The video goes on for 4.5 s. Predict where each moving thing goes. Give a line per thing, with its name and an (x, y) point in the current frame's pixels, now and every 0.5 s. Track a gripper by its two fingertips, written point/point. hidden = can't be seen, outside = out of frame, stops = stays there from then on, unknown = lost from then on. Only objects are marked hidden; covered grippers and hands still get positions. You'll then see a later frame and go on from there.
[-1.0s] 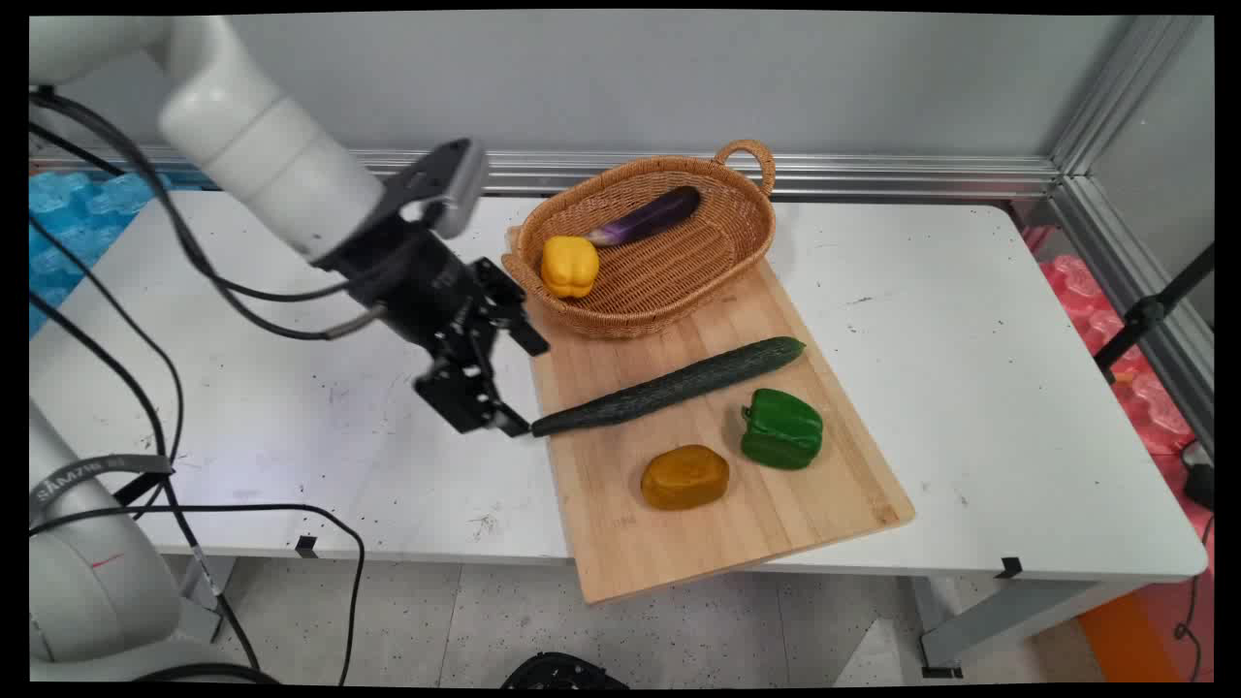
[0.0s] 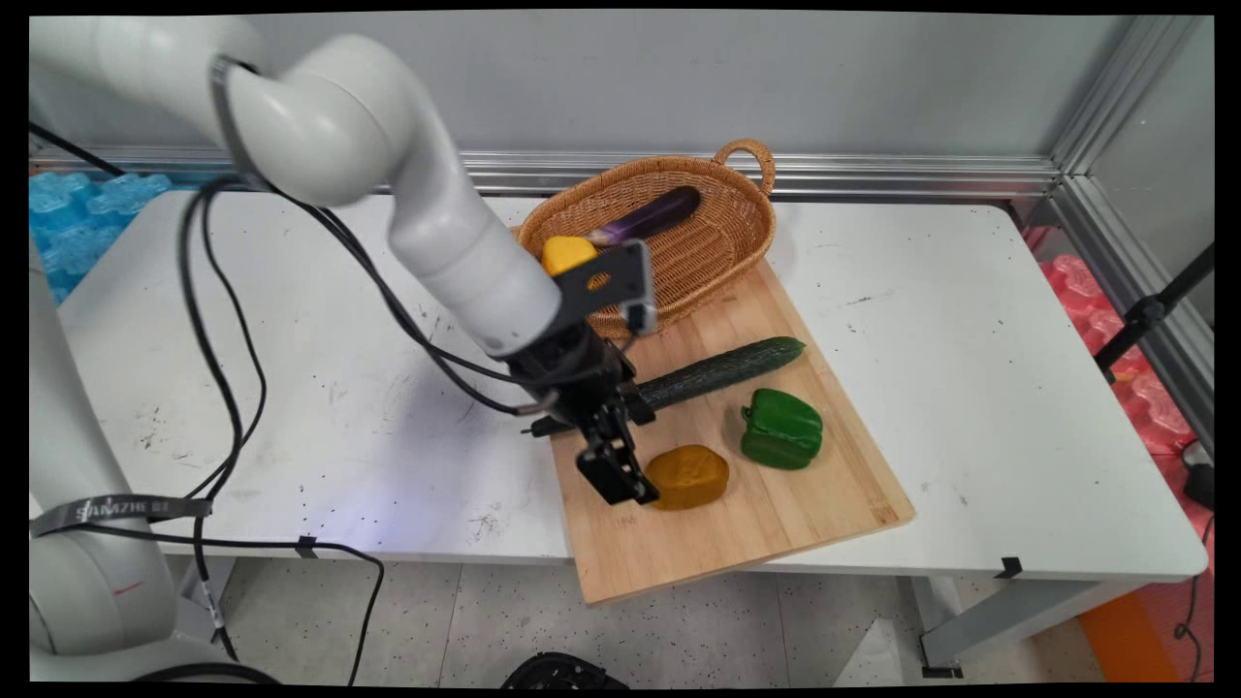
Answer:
brown potato: (685, 477) (685, 477) (690, 481) (678, 447) (664, 403) (637, 298) (640, 217) (663, 185) (687, 193) (704, 209)
robot gripper: (650, 498)/(648, 415) (672, 517)/(668, 439) (683, 508)/(677, 446) (668, 474)/(663, 415) (652, 430)/(649, 374) (629, 324)/(628, 272) (633, 242)/(633, 196) (659, 209)/(655, 168) (686, 216)/(677, 175) (704, 233)/(692, 192)

